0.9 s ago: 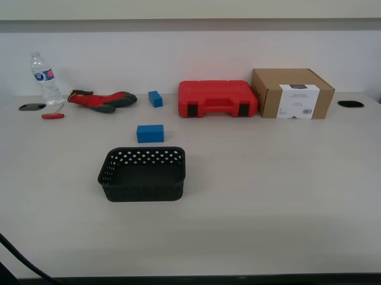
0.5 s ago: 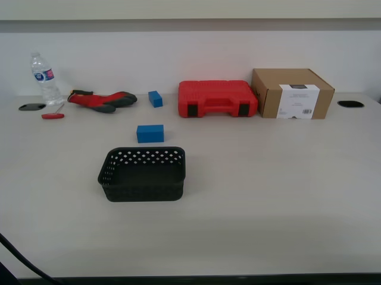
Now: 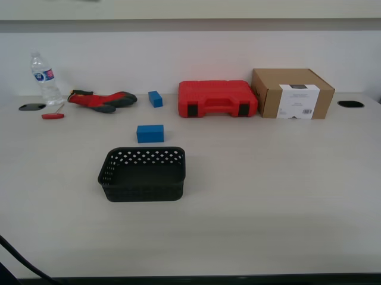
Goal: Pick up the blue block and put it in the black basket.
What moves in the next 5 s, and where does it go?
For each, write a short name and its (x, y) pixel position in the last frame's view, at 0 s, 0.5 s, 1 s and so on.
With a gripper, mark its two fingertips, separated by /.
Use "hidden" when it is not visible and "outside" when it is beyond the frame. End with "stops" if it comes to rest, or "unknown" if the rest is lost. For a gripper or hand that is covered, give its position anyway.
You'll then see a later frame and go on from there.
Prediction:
blue block: (150, 134) (150, 134) (150, 134) (150, 134) (150, 134) (150, 134) (150, 133) (150, 134) (151, 140) (152, 147) (153, 155)
robot's left gripper: (102, 4)/(102, 4) (146, 103)/(147, 104) (143, 112)/(152, 123) (147, 105)/(149, 110) (142, 122)/(149, 138) (149, 122)/(149, 123) (150, 116)/(157, 131) (149, 119)/(152, 125) (157, 106)/(160, 111) (147, 161)/(151, 167) (151, 156)/(158, 162)

